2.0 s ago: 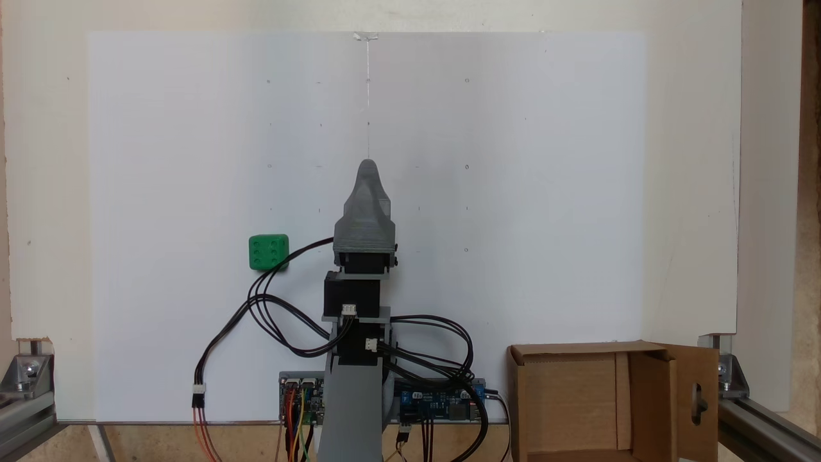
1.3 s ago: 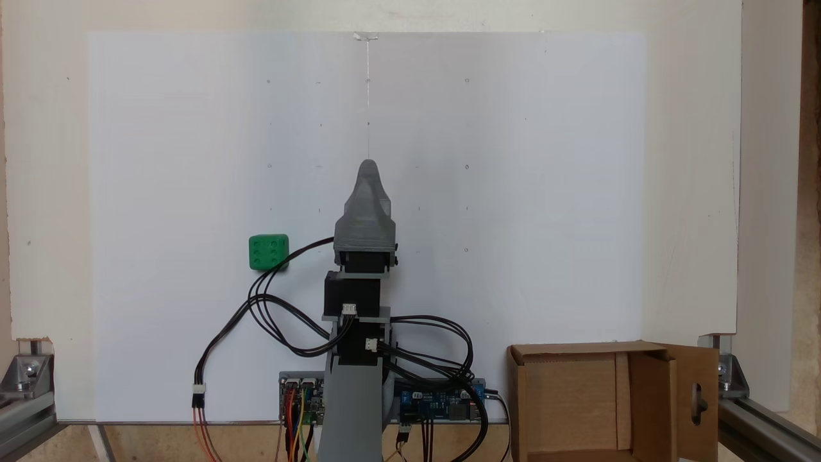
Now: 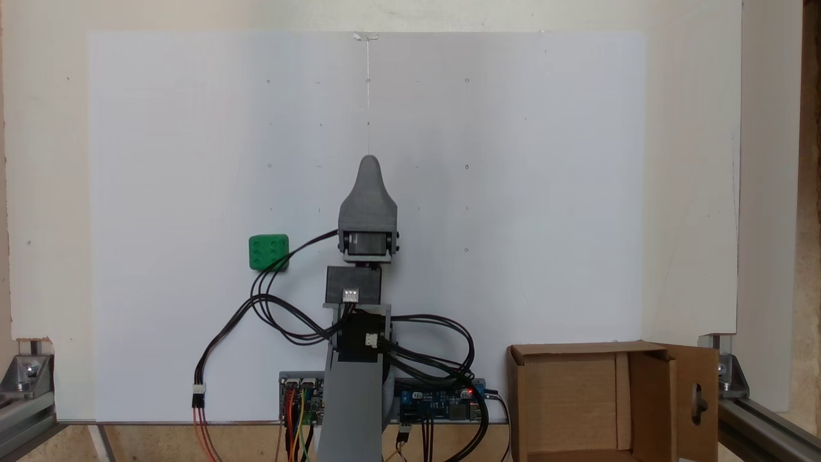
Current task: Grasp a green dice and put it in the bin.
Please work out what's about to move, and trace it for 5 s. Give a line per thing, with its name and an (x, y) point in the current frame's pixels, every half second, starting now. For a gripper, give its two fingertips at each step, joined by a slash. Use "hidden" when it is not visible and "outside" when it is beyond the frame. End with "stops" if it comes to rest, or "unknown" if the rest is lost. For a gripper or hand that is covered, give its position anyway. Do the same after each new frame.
grey robot gripper: (371, 157)/(371, 163) (323, 126)/(324, 135) (306, 143)/(305, 164) (297, 173)/(293, 207) (289, 203)/(281, 250) (274, 209)/(269, 258) (259, 214)/(258, 265) (263, 216)/(260, 267) (259, 213)/(258, 266) (250, 207)/(251, 262) (259, 208)/(258, 263)

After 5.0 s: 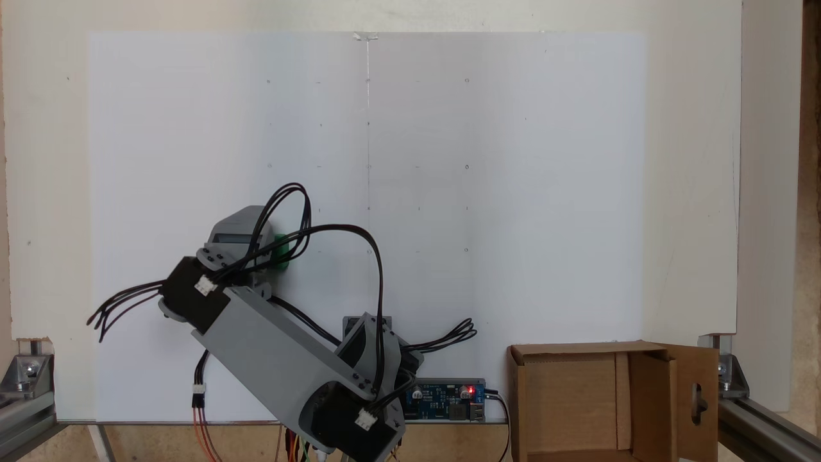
grey robot gripper: (259, 208)/(258, 263) (263, 209)/(260, 264) (264, 210)/(260, 265) (267, 210)/(260, 266) (268, 209)/(261, 265) (271, 205)/(265, 261) (268, 209)/(262, 266) (275, 212)/(265, 269) (276, 214)/(265, 269) (276, 214)/(264, 269) (278, 240)/(267, 275)

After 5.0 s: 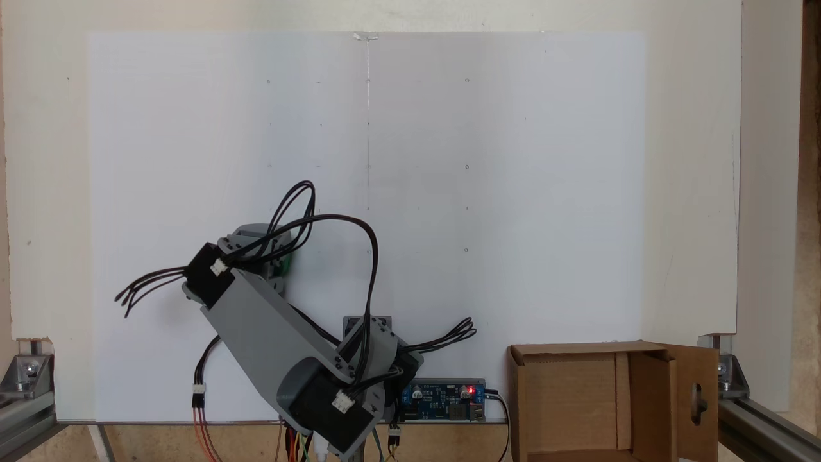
green dice: (273, 258) hidden hidden (599, 335) (596, 398) (600, 400) (601, 391) stops
grey robot gripper: (278, 240)/(267, 275) (294, 209)/(281, 244) (400, 198)/(385, 233) (542, 284)/(532, 314) (602, 390)/(590, 417) (641, 427)/(598, 447) (747, 406)/(682, 418) (669, 172)/(647, 185) (453, 99)/(449, 111) (352, 100)/(353, 111) (352, 111)/(352, 120)

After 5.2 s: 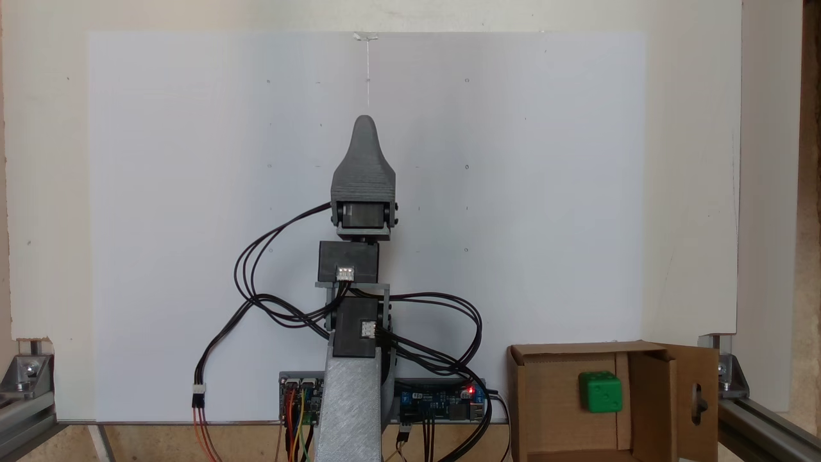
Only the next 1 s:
grey robot gripper: (364, 116)/(364, 124) (369, 139)/(369, 146) (375, 162)/(375, 167)

